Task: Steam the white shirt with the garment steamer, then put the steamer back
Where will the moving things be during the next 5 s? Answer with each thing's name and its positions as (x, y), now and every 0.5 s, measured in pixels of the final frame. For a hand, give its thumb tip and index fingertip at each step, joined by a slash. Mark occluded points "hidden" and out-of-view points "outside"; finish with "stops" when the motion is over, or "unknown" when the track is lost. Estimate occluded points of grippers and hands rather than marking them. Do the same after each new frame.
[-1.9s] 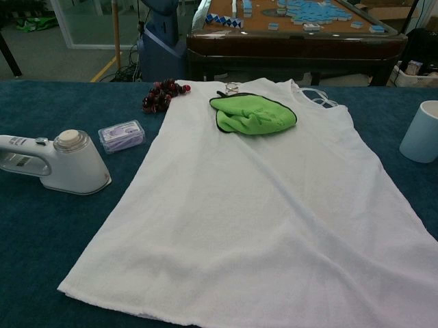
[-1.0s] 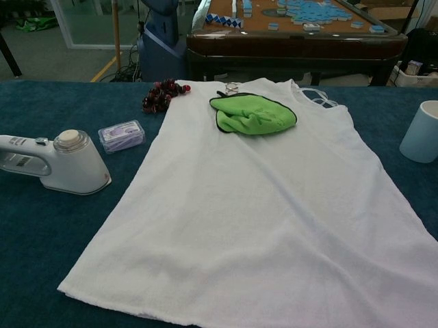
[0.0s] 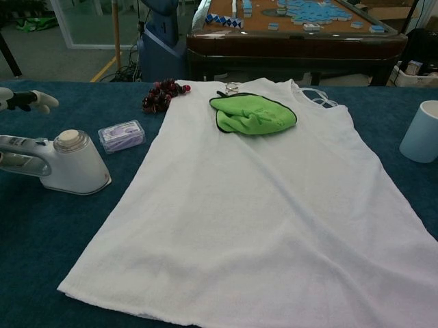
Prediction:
white handheld garment steamer: (62, 163) (62, 163) (63, 161) (67, 160) (71, 155) (76, 144) (98, 138) (147, 153) (179, 168) (192, 169) (201, 162)
left robot hand: (27, 162)/(48, 112) (39, 165)/(55, 125) (47, 167)/(58, 138) (53, 167)/(60, 145) (56, 162)/(64, 141) (57, 151)/(66, 130) (76, 143)/(86, 121) (126, 153)/(132, 134) (160, 165)/(165, 148) (175, 166)/(179, 149) (185, 158)/(188, 141)
right robot hand: outside outside outside outside outside outside (437, 178)/(433, 125) (437, 206)/(391, 182) (418, 215)/(364, 214) (405, 236)/(358, 224) (398, 253)/(357, 230)

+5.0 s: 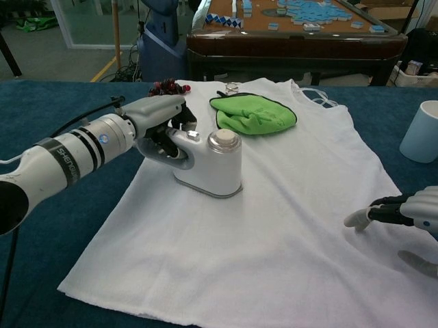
white handheld garment steamer: (201, 162) (203, 171) (197, 195) (188, 185) (174, 159) (179, 156) (190, 176) (208, 195) (215, 198) (198, 173) (188, 163)
left robot hand: (185, 158)/(188, 141) (187, 166)/(191, 150) (177, 189)/(185, 169) (170, 181)/(176, 162) (159, 150)/(162, 134) (164, 150)/(164, 133) (173, 170)/(177, 151) (188, 189)/(194, 168) (195, 191)/(200, 172) (179, 168)/(183, 149) (170, 159)/(173, 141)
right robot hand: (398, 253)/(357, 230) (398, 255)/(356, 233) (405, 263)/(361, 240) (411, 264)/(365, 239) (409, 263)/(365, 240) (409, 263)/(365, 242) (412, 267)/(367, 244) (417, 272)/(371, 248) (421, 273)/(375, 249) (416, 274)/(372, 251) (415, 273)/(354, 235)

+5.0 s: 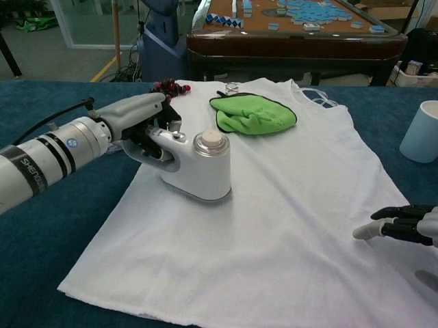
white handheld garment steamer: (188, 163) (188, 182) (188, 169) (180, 168) (187, 181) (197, 169) (227, 169) (239, 173) (213, 165) (187, 159) (151, 149)
left robot hand: (170, 159)/(173, 141) (166, 175)/(172, 156) (169, 163)/(173, 145) (161, 162)/(164, 144) (168, 174)/(172, 156) (180, 164)/(182, 147) (210, 165)/(211, 147) (222, 169)/(223, 152) (196, 161)/(198, 144) (169, 154)/(173, 137) (131, 144)/(136, 126)
right robot hand: (415, 273)/(354, 235) (413, 293)/(346, 226) (420, 310)/(346, 231) (432, 325)/(353, 248) (437, 327)/(358, 255) (437, 327)/(358, 254) (437, 327)/(357, 252) (437, 327)/(360, 252) (437, 327)/(355, 254) (435, 327)/(351, 245) (432, 294)/(352, 203)

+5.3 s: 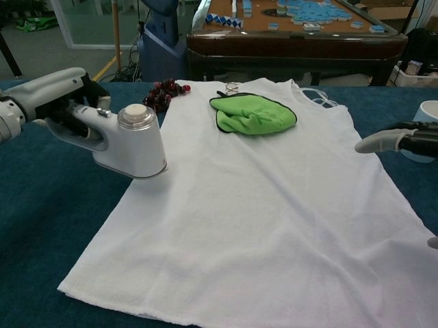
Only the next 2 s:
white handheld garment steamer: (120, 139) (79, 146) (67, 161) (57, 165) (51, 168)
left robot hand: (97, 137)/(103, 116) (58, 144)/(63, 122) (42, 156)/(62, 135) (30, 162)/(56, 118) (13, 164)/(40, 106)
right robot hand: (428, 243)/(356, 149) (437, 188)/(373, 100) (437, 189)/(378, 101) (437, 184)/(384, 96) (437, 174)/(399, 87)

